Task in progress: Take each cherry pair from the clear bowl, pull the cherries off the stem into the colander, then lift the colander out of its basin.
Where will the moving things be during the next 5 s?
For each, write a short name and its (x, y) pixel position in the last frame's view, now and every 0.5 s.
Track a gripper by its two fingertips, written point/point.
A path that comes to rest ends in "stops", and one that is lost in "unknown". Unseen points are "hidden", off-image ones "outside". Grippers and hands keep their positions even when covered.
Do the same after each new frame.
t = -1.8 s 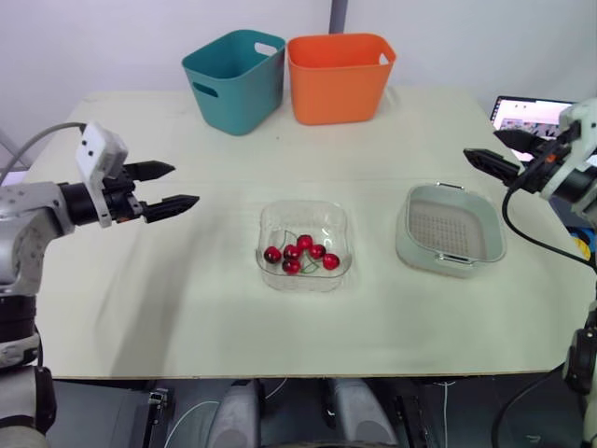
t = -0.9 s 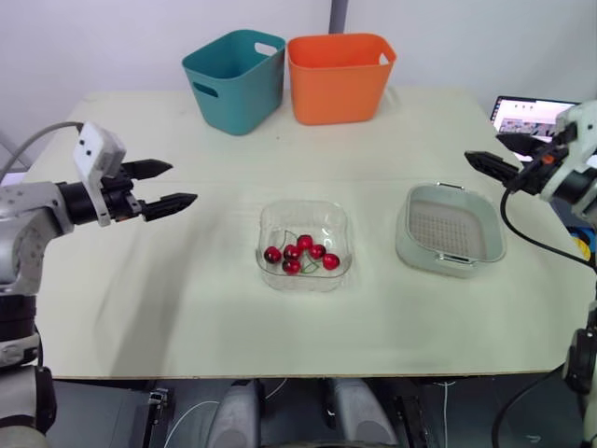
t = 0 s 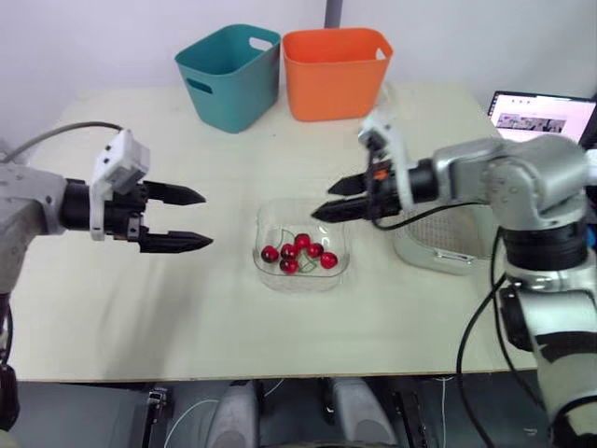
red cherry: (270, 254) (268, 254) (268, 254) (268, 254) (266, 256) (268, 257) (269, 264) (274, 209) (279, 154) (280, 145) (280, 137)
red cherry: (289, 252) (287, 252) (287, 252) (287, 252) (286, 254) (286, 250) (284, 252) (292, 191) (300, 130) (301, 121) (302, 114)
red cherry: (288, 265) (286, 265) (286, 265) (286, 265) (293, 268) (300, 260) stops
green cherry stem: (285, 236) (283, 236) (283, 236) (283, 236) (282, 238) (281, 238) (276, 242) (281, 178) (286, 114) (291, 105) (293, 98)
green cherry stem: (308, 265) (306, 265) (306, 265) (306, 265) hidden hidden hidden hidden (307, 250) stops
left gripper: (206, 200)/(214, 241) (214, 208)/(224, 247) (217, 207)/(229, 245) (219, 203)/(231, 241) (221, 200)/(235, 237) (209, 225)/(219, 264) (208, 223)/(216, 262) (229, 141)/(235, 175) (251, 59)/(254, 89) (276, 68)/(281, 91) (299, 77)/(305, 92)
right gripper: (311, 215)/(326, 191) (293, 239)/(304, 223) (289, 246)/(298, 230) (282, 259)/(290, 242) (278, 268)/(287, 249) (280, 259)/(290, 245) (278, 258)/(288, 245) (286, 199)/(296, 181) (295, 141)/(304, 117) (295, 133)/(305, 108) (295, 126)/(305, 102)

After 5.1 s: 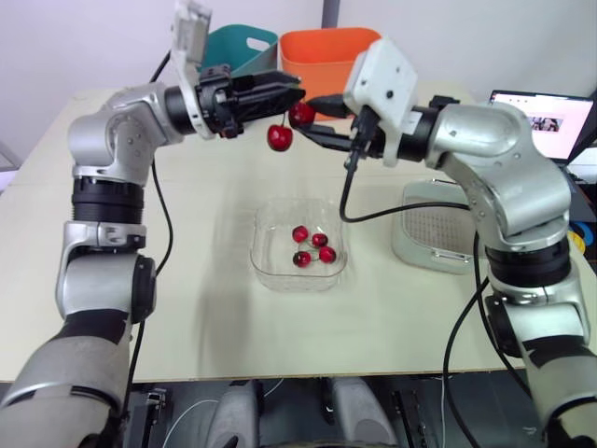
red cherry: (279, 137) (276, 136) (247, 144) (259, 150) (269, 155) (268, 150) (264, 128) (259, 154) (259, 167) (259, 170) (266, 161)
red cherry: (301, 115) (300, 118) (274, 130) (285, 136) (294, 142) (294, 149) (301, 187) (359, 171) (462, 210) (464, 224) hidden
green cherry stem: (293, 98) (291, 100) (265, 108) (278, 117) (288, 123) (287, 118) (283, 92) (278, 128) (277, 143) (277, 145) (284, 133)
left gripper: (301, 79)/(306, 92) (301, 85)/(302, 89) (277, 96)/(277, 100) (291, 104)/(291, 108) (301, 111)/(301, 115) (300, 105)/(300, 109) (294, 74)/(294, 77) (289, 114)/(289, 118) (289, 132)/(289, 135) (288, 134)/(288, 138) (296, 122)/(296, 126)
right gripper: (295, 127)/(305, 103) (295, 132)/(304, 104) (322, 132)/(342, 106) (296, 138)/(314, 123) (277, 144)/(291, 137) (280, 153)/(291, 145) (287, 192)/(298, 183) (345, 175)/(356, 166) (448, 215)/(460, 205) (434, 199)/(458, 180) (360, 179)/(383, 164)

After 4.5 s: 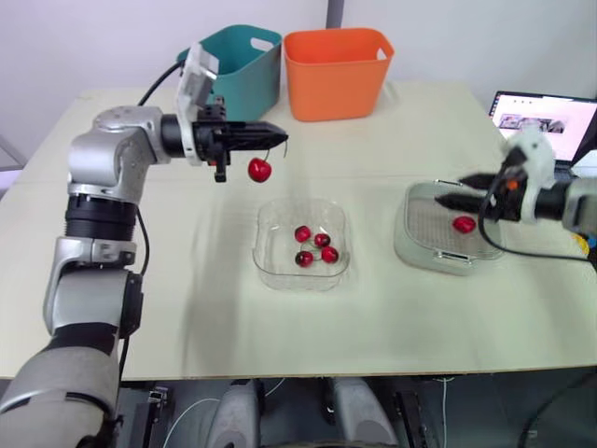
red cherry: (259, 170) (266, 161) (272, 152) (277, 160) (282, 180) (286, 208) (383, 168) (469, 207) (461, 213) (453, 219) hidden
red cherry: (464, 224) hidden hidden hidden hidden hidden (481, 234) (479, 231) (477, 231) (475, 231) hidden
green cherry stem: (277, 145) (284, 133) (292, 122) (295, 117) (295, 116) (294, 110) (279, 136) (273, 155) (236, 172) (200, 189) (181, 239)
left gripper: (288, 134)/(288, 138) (296, 122)/(296, 126) (305, 110)/(305, 113) (309, 102)/(309, 106) (310, 98)/(310, 101) (309, 89)/(309, 92) (292, 121)/(292, 125) (286, 142)/(286, 146) (248, 159)/(248, 162) (209, 176)/(209, 179) (188, 223)/(188, 226)
right gripper: (434, 199)/(458, 180) (360, 179)/(383, 164) (286, 160)/(308, 147) (260, 165)/(280, 154) (265, 185)/(283, 175) (271, 216)/(288, 203) (365, 173)/(382, 162) (451, 212)/(471, 202) (391, 203)/(410, 182) (331, 193)/(348, 163) (306, 238)/(315, 198)

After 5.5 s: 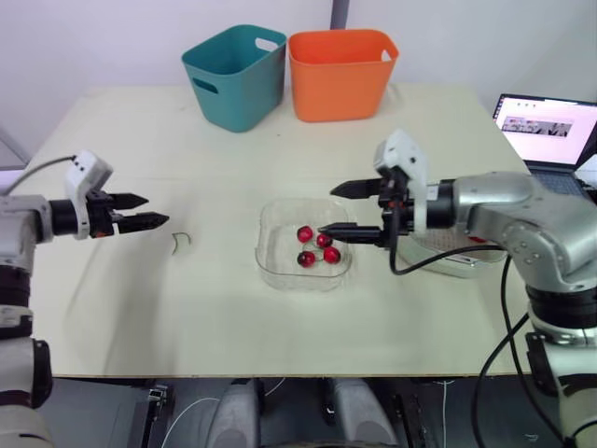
red cherry: (324, 241) (323, 240) (322, 240) (319, 240) (318, 240) (319, 240) (320, 236) (314, 228) (311, 232) (316, 233) (319, 234)
red cherry: (331, 255) (330, 255) (329, 255) (326, 255) (326, 255) (328, 256) (326, 257) (315, 249) (312, 249) stops
green cherry stem: (312, 250) (311, 250) (310, 250) (307, 250) (307, 250) (307, 250) (306, 248) (296, 237) (294, 234) (298, 236) (300, 237)
left gripper: (149, 201)/(170, 217) (188, 202)/(201, 231) (226, 203)/(233, 244) (236, 209)/(242, 252) (237, 217)/(240, 263) (244, 216)/(248, 263) (248, 210)/(252, 257) (240, 196)/(247, 243) (232, 189)/(240, 233) (234, 199)/(240, 244) (236, 208)/(241, 253)
right gripper: (317, 230)/(329, 192) (321, 232)/(328, 202) (324, 235)/(328, 212) (315, 243)/(317, 223) (315, 247)/(309, 229) (318, 249)/(308, 235) (325, 246)/(310, 236) (319, 237)/(305, 228) (307, 244)/(299, 228) (309, 249)/(303, 232) (312, 253)/(305, 236)

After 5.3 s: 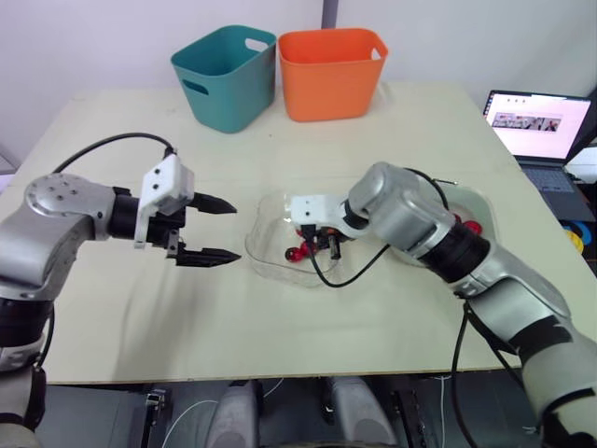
red cherry: (318, 235) hidden (315, 245) (312, 244) (309, 244) (311, 229) (317, 141) (319, 88) (315, 87) (309, 96) (303, 103)
red cherry: (308, 248) (306, 252) (309, 260) (309, 260) (310, 260) (309, 248) (303, 161) (300, 108) (297, 108) (289, 117) (279, 123)
green cherry stem: (298, 237) (299, 241) (300, 248) (298, 248) (295, 248) (293, 233) (303, 132) (307, 70) (303, 69) (297, 78) (290, 85)
left gripper: (237, 211)/(242, 257) (238, 210)/(242, 256) (240, 207)/(244, 253) (240, 208)/(245, 254) (241, 208)/(246, 254) (238, 200)/(244, 245) (245, 114)/(261, 155) (263, 50)/(286, 84) (292, 43)/(308, 69) (303, 54)/(311, 73) (299, 64)/(303, 77)
right gripper: (314, 252)/(306, 238) (314, 248)/(306, 236) (318, 242)/(310, 230) (314, 245)/(306, 232) (310, 247)/(303, 235) (314, 235)/(306, 223) (317, 150)/(318, 135) (315, 99)/(323, 83) (310, 99)/(320, 83) (307, 107)/(318, 93) (306, 113)/(319, 102)

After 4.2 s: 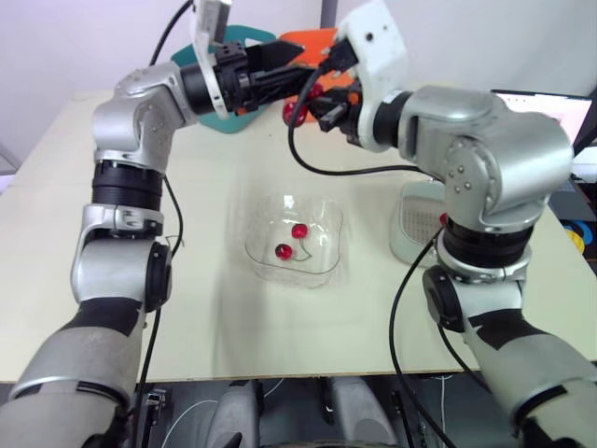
red cherry: (312, 92) (306, 99) (300, 106) (294, 113) (300, 115) (306, 130) (342, 158) (422, 180) (439, 211) (439, 230) (439, 227)
red cherry: (295, 114) (285, 119) (275, 125) (266, 131) (270, 135) (271, 135) (268, 139) (262, 155) (261, 173) (262, 180) (266, 172)
green cherry stem: (301, 75) (294, 81) (288, 87) (281, 93) (286, 96) (287, 98) (281, 108) (276, 129) (276, 151) (277, 160) (280, 151)
left gripper: (305, 49)/(315, 71) (301, 58)/(308, 75) (297, 68)/(300, 78) (293, 78)/(293, 82) (299, 82)/(299, 86) (301, 83)/(301, 86) (296, 89)/(296, 93) (290, 114)/(290, 117) (290, 138)/(290, 141) (292, 148)/(292, 152) (295, 137)/(295, 141)
right gripper: (308, 104)/(318, 88) (307, 110)/(318, 96) (306, 115)/(319, 105) (305, 121)/(319, 114) (291, 121)/(306, 113) (285, 135)/(301, 125) (321, 164)/(340, 153) (402, 185)/(422, 175) (424, 210)/(444, 196) (398, 217)/(417, 201) (323, 195)/(341, 181)

